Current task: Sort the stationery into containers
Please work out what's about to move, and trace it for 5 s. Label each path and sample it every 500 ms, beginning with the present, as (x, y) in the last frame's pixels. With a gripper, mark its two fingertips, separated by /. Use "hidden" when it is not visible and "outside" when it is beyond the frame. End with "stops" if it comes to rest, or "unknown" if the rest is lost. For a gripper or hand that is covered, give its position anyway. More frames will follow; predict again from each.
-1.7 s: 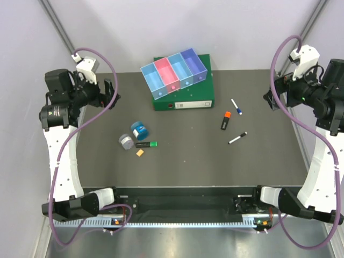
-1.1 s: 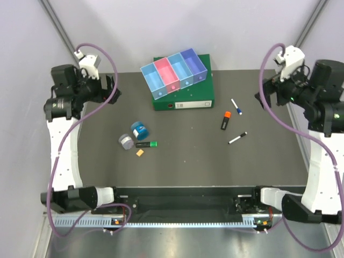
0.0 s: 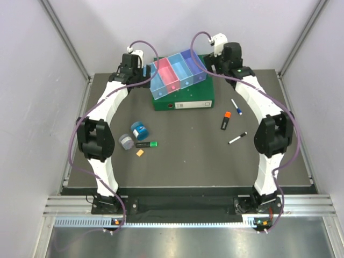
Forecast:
four-compartment blue, pink and purple organizer: (174, 74) (174, 74) (174, 74) (174, 74) (176, 75) (177, 77) (178, 78) (178, 79) stops
robot's left gripper: (131, 82)/(147, 83) (134, 73)/(151, 73) (141, 80)/(156, 81) (138, 81)/(153, 81) (142, 82)/(153, 82) (146, 82)/(152, 82) (147, 82)/(149, 82) (147, 81)/(149, 81) stops
robot's right gripper: (209, 68)/(225, 60) (202, 63)/(216, 57) (196, 65)/(210, 58) (194, 65)/(208, 58) (195, 65)/(206, 60) (198, 68)/(202, 66) (202, 69)/(203, 69) (204, 72)/(204, 72) (204, 74)/(205, 74) (205, 79)/(205, 79) (205, 81)/(205, 81)

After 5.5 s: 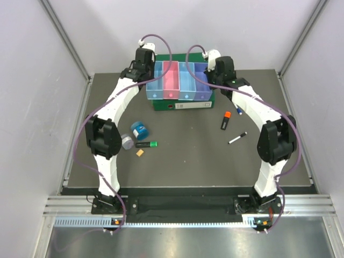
four-compartment blue, pink and purple organizer: (180, 81) (184, 98) (186, 115) (186, 119) (186, 120) (188, 120) (189, 120) (195, 121) stops
robot's left gripper: (149, 75)/(149, 75) (153, 94)/(153, 94) (157, 110)/(157, 110) (158, 116)/(158, 117) (158, 117)/(158, 117) (157, 117)/(160, 118) (157, 118)/(165, 121) (164, 107)/(175, 111) (139, 88)/(151, 91) (138, 88)/(149, 91) (136, 82)/(147, 85)
robot's right gripper: (208, 81)/(208, 81) (213, 96)/(214, 96) (217, 112)/(217, 112) (216, 117)/(216, 117) (214, 118)/(214, 118) (210, 121)/(215, 116) (206, 119)/(213, 114) (194, 104)/(204, 96) (212, 91)/(223, 86) (228, 100)/(237, 96) (235, 106)/(242, 102)

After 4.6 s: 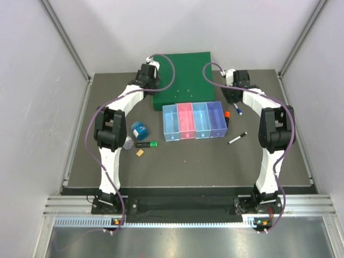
green ring binder: (183, 81) (183, 81) (183, 81) (183, 81) (194, 82) (206, 81) (218, 80) (224, 80) stops
white marker with blue cap: (236, 106) (237, 107) (237, 108) (239, 108) (245, 93) (235, 96) (221, 107) (215, 113) (216, 115) (217, 117) (218, 119)
robot's left gripper: (139, 87)/(150, 90) (134, 82)/(146, 84) (134, 83)/(145, 85) (135, 80)/(146, 83) (147, 81)/(157, 84) (168, 81)/(178, 85) (179, 81)/(189, 86) (178, 87)/(188, 92) (164, 81)/(175, 86) (152, 80)/(163, 84) (134, 90)/(143, 92)
robot's right gripper: (229, 102)/(238, 98) (235, 107)/(241, 104) (238, 111)/(240, 110) (240, 117)/(240, 116) (247, 90)/(248, 89) (236, 99)/(237, 99) (217, 113)/(218, 112) (216, 118)/(216, 117) (214, 119)/(219, 116) (212, 88)/(212, 87) (186, 95)/(186, 95)

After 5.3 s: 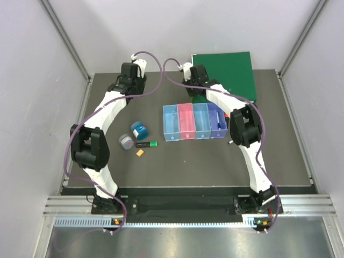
green ring binder: (224, 80) (235, 80) (247, 80) (258, 81) (266, 81) stops
robot's left gripper: (129, 87)/(139, 90) (127, 90)/(137, 93) (123, 91)/(138, 96) (120, 92)/(137, 97) (118, 90)/(136, 96) (115, 87)/(132, 99) (115, 84)/(132, 98) (118, 84)/(134, 99) (119, 89)/(135, 104) stops
robot's right gripper: (189, 92)/(189, 92) (203, 85)/(203, 85) (224, 84)/(224, 84) (231, 83)/(231, 83) (220, 86)/(232, 80) (238, 118)/(253, 114) (238, 133)/(252, 131) (259, 133)/(267, 118) (259, 137)/(258, 122) (247, 140)/(244, 128) (245, 140)/(242, 132)

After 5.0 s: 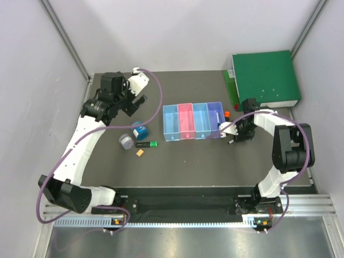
white marker with black cap: (238, 138) (237, 138) (237, 139) (229, 121) (214, 109) (214, 114) (213, 119) stops
robot's left gripper: (118, 90)/(134, 104) (118, 87)/(134, 102) (118, 90)/(134, 105) (122, 101)/(137, 114) (122, 101)/(137, 115) (124, 101)/(139, 115) (126, 108)/(139, 122) (127, 119)/(139, 133) (124, 121)/(138, 133) (122, 107)/(137, 119) (121, 103)/(135, 117)
robot's right gripper: (245, 140)/(242, 131) (244, 138)/(244, 136) (249, 144)/(249, 142) (232, 124)/(232, 123) (214, 116)/(214, 116) (215, 120)/(216, 120) (216, 119)/(220, 119) (223, 110)/(229, 108) (232, 116)/(240, 113) (230, 124)/(238, 123) (223, 119)/(232, 118)

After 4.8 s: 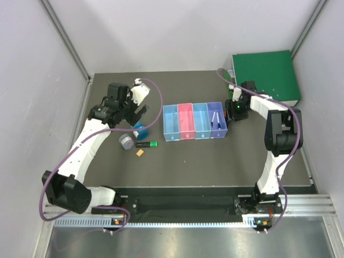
black highlighter with orange cap: (226, 121) (227, 121) (228, 120) (232, 118) (225, 106) (203, 112) (202, 114) (200, 121) stops
robot's left gripper: (121, 103)/(136, 116) (120, 103)/(135, 117) (120, 100)/(135, 115) (118, 98)/(133, 113) (117, 100)/(132, 115) (119, 103)/(134, 118) (121, 107)/(136, 121) (124, 113)/(137, 127) (141, 126)/(147, 144) (149, 132)/(152, 149) (152, 136)/(153, 150)
robot's right gripper: (226, 122)/(235, 121) (223, 120)/(231, 119) (228, 119)/(229, 119) (233, 117)/(235, 116) (223, 102)/(225, 102) (201, 111)/(204, 111) (200, 113)/(202, 112) (198, 115)/(204, 113) (208, 102)/(214, 98) (224, 86)/(232, 82) (228, 86)/(236, 83)

